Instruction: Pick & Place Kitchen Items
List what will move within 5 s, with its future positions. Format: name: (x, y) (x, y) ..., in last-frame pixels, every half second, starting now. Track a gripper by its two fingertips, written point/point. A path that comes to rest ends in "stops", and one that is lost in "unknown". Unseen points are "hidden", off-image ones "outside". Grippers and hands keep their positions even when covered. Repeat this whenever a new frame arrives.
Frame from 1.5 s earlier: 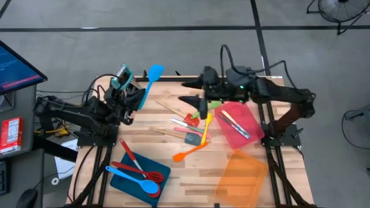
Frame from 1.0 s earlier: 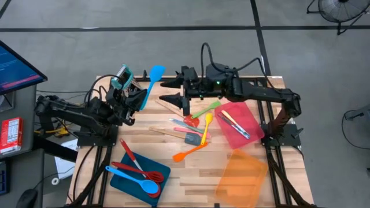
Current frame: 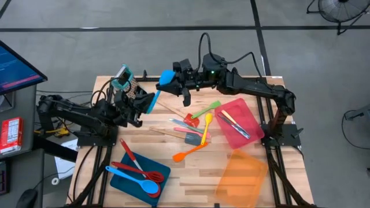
blue silicone spatula: (160, 90) hidden hidden hidden hidden hidden hidden hidden (236, 180) stops
robot's left gripper: (154, 94)/(154, 94) (154, 94)/(154, 96) (154, 98)/(153, 101) (153, 106)/(153, 106) (153, 107)/(153, 107) (153, 107)/(153, 107) (153, 106)/(153, 106) (155, 106)/(153, 109) (145, 103)/(141, 107) (136, 104)/(132, 108) (139, 98)/(136, 102)
robot's right gripper: (157, 87)/(156, 86) (173, 83)/(173, 83) (236, 115)/(236, 115) (246, 164)/(246, 164) (239, 174)/(238, 174) (235, 178)/(235, 177) (235, 181)/(234, 178) (230, 164)/(227, 152) (210, 131)/(205, 121) (212, 125)/(208, 116) (206, 133)/(202, 125)

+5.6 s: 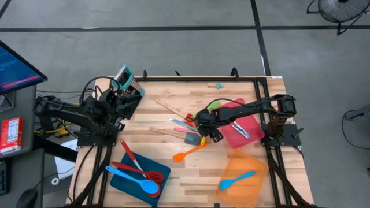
yellow spoon: (206, 127) (206, 128) (205, 128) (205, 129) (205, 129) (205, 129) (205, 129) (202, 128) (199, 127) (197, 123) (207, 118)
robot's left gripper: (141, 97)/(138, 102) (141, 97)/(138, 102) (141, 98)/(139, 102) (142, 98)/(139, 103) (142, 97)/(140, 102) (142, 97)/(140, 102) (142, 97)/(140, 102) (143, 98)/(141, 102) (143, 98)/(141, 102) (135, 97)/(131, 102) (132, 96)/(129, 100)
robot's right gripper: (207, 132)/(202, 124) (206, 132)/(203, 127) (201, 131)/(201, 130) (201, 131)/(200, 129) (202, 133)/(198, 124) (206, 134)/(202, 125) (208, 134)/(205, 125) (205, 129)/(205, 128) (202, 128)/(202, 128) (195, 124)/(195, 123) (202, 120)/(202, 119)

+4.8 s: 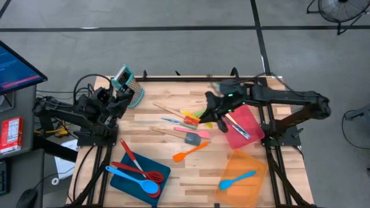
yellow spoon: (198, 120) (221, 117) (263, 134) (250, 153) (235, 163) (202, 165) (164, 166) (154, 167) (149, 168) stops
robot's left gripper: (132, 96)/(128, 100) (132, 96)/(129, 100) (132, 96)/(129, 101) (133, 97)/(130, 101) (133, 97)/(130, 101) (129, 96)/(125, 101) (121, 93)/(117, 98) (121, 93)/(117, 98) (121, 93)/(117, 98) (121, 93)/(117, 97) (151, 109)/(149, 113)
robot's right gripper: (198, 121)/(198, 121) (218, 122)/(217, 121) (258, 137)/(257, 136) (254, 158)/(252, 157) (238, 167)/(237, 166) (207, 166)/(207, 165) (165, 170)/(165, 169) (148, 169)/(148, 168) (152, 169)/(151, 167) (151, 171)/(150, 165) (198, 158)/(194, 148)

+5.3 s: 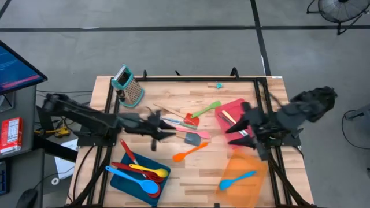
orange silicone spatula: (188, 153) (188, 153) (189, 152) (189, 151) (189, 150) (192, 146) (193, 141) (171, 154) stops
robot's left gripper: (176, 131)/(176, 135) (184, 146)/(183, 155) (194, 141)/(197, 150) (191, 145)/(194, 153) (190, 149)/(191, 152) (192, 151)/(192, 151) (194, 134)/(194, 134) (169, 112)/(169, 112) (174, 138)/(173, 145) (172, 147)/(169, 156) (167, 140)/(164, 149)
robot's right gripper: (227, 142)/(224, 132) (237, 139)/(237, 128) (237, 141)/(237, 131) (237, 142)/(237, 133) (241, 147)/(240, 138) (241, 147)/(240, 139) (241, 147)/(240, 139) (234, 142)/(236, 134) (230, 151)/(232, 140) (234, 156)/(235, 144) (232, 151)/(234, 140)

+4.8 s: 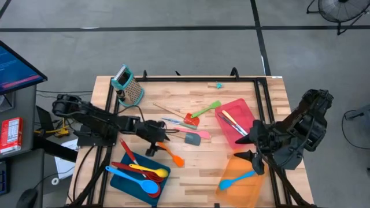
orange silicone spatula: (171, 154) (171, 154) (172, 153) (175, 149) (175, 144) (175, 142) (176, 146) (176, 146) (176, 145) (176, 143) (176, 141)
robot's left gripper: (169, 142)/(166, 150) (166, 139)/(163, 147) (166, 143)/(163, 150) (165, 145)/(165, 146) (166, 142)/(166, 142) (168, 139)/(168, 139) (168, 141)/(168, 141) (166, 143)/(165, 148) (164, 138)/(163, 145) (160, 138)/(159, 142) (162, 138)/(161, 141)
robot's right gripper: (234, 154)/(235, 142) (231, 148)/(233, 138) (229, 144)/(232, 134) (230, 141)/(233, 131) (229, 141)/(233, 131) (228, 137)/(232, 127) (228, 137)/(232, 127) (228, 137)/(232, 127) (228, 136)/(232, 126) (227, 132)/(232, 123) (227, 132)/(231, 122)

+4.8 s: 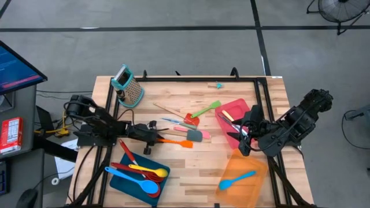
orange silicone spatula: (176, 142) (177, 140) (177, 137) (176, 126) (175, 116) (152, 95) (144, 85) (156, 86) (166, 87) (174, 88) (178, 88)
gray spatula with wooden handle: (180, 133) (180, 132) (180, 130) (180, 127) stops
robot's left gripper: (162, 139)/(161, 141) (161, 139)/(161, 140) (162, 137)/(162, 138) (164, 134)/(164, 135) (162, 125)/(162, 125) (144, 107)/(143, 108) (136, 101)/(135, 102) (152, 104)/(151, 105) (158, 105)/(157, 105) (166, 104)/(166, 105) (169, 105)/(168, 106)
robot's right gripper: (227, 132)/(231, 122) (227, 132)/(231, 122) (227, 132)/(231, 122) (227, 132)/(231, 122) (226, 131)/(231, 120) (209, 115)/(214, 105) (180, 102)/(180, 91) (169, 89)/(168, 79) (174, 95)/(169, 82) (174, 95)/(169, 81) (172, 89)/(171, 88)

